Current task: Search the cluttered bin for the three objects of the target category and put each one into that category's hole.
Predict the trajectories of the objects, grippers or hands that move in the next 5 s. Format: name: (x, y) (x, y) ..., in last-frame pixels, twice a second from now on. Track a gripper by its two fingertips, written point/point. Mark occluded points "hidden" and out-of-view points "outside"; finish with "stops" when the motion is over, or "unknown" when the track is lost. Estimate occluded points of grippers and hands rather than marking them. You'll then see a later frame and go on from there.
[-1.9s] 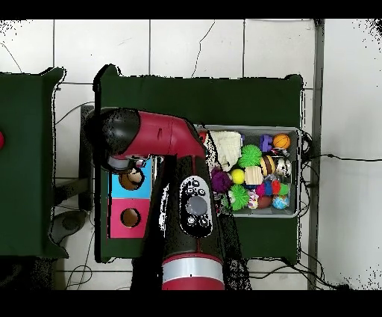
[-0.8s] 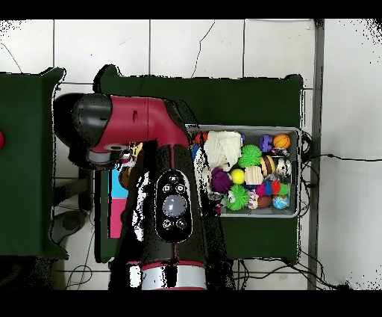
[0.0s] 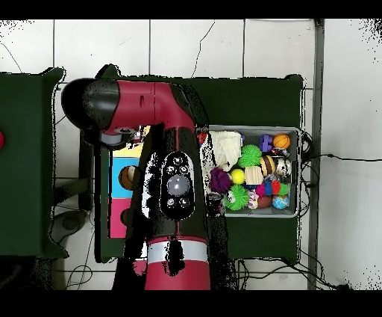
gripper: (129, 140)/(129, 140) (133, 138)/(133, 138) (130, 136)/(130, 136) (128, 137)/(128, 137) (127, 137)/(127, 137) (128, 138)/(128, 138) (129, 139)/(129, 139) (130, 138)/(130, 138) (135, 136)/(135, 136) (141, 140)/(141, 140) (143, 143)/(143, 143)

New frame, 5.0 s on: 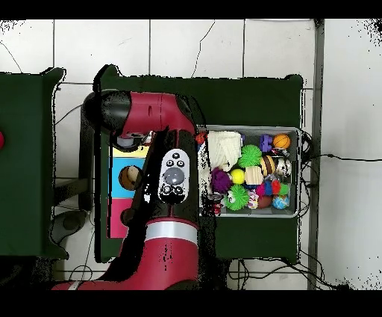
multicolored crumpled paper ball: (142, 138) (137, 136) (122, 133) (122, 132) (128, 133) (131, 130) (125, 133) (112, 145) (108, 153) (110, 155) (114, 156)
gripper: (143, 142)/(143, 142) (136, 138)/(136, 138) (118, 128)/(118, 128) (121, 125)/(121, 125) (133, 126)/(133, 126) (149, 119)/(149, 119) (144, 120)/(144, 120) (115, 133)/(115, 133) (99, 141)/(99, 141) (103, 143)/(103, 143) (113, 149)/(113, 149)

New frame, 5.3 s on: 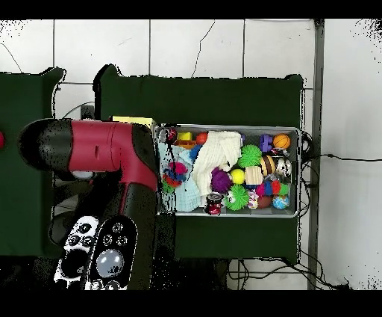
multicolored crumpled paper ball: (116, 157) (118, 157) (122, 156) (125, 156) (126, 156) (127, 154) (129, 153) (130, 151) (129, 146) (130, 140) (130, 134)
gripper: (118, 152)/(118, 152) (120, 152)/(120, 152) (126, 151)/(126, 151) (132, 153)/(132, 153) (134, 154)/(134, 154) (135, 151)/(135, 151) (138, 152)/(138, 152) (139, 145)/(139, 145) (136, 131)/(136, 131) (128, 121)/(128, 121) (127, 122)/(127, 122)

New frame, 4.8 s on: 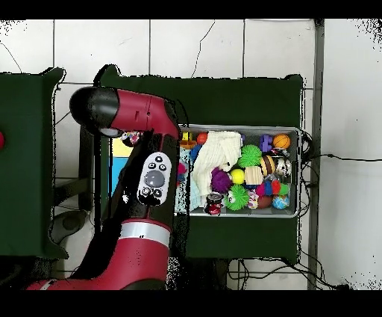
multicolored crumpled paper ball: (131, 137) (129, 130) (125, 129) (120, 131) (120, 131) (125, 129) (126, 129) (127, 131) (128, 133) (129, 134) (130, 135)
gripper: (127, 120)/(127, 120) (124, 127)/(124, 127) (124, 129)/(124, 129) (124, 133)/(124, 133) (130, 133)/(130, 133) (136, 131)/(136, 131) (136, 131)/(136, 131) (134, 134)/(134, 134) (135, 140)/(135, 140) (135, 139)/(135, 139) (138, 132)/(138, 132)

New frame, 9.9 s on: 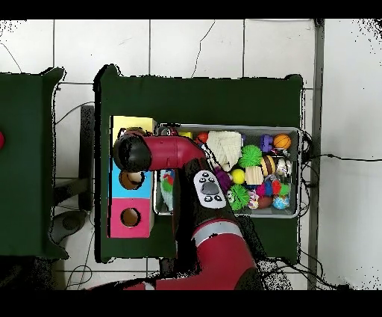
gripper: (137, 132)/(137, 132) (139, 133)/(139, 133) (139, 140)/(139, 140) (132, 146)/(132, 146) (133, 143)/(133, 143) (135, 142)/(135, 142) (136, 140)/(136, 140) (138, 139)/(138, 139) (142, 135)/(142, 135) (151, 137)/(151, 137) (166, 142)/(166, 142)

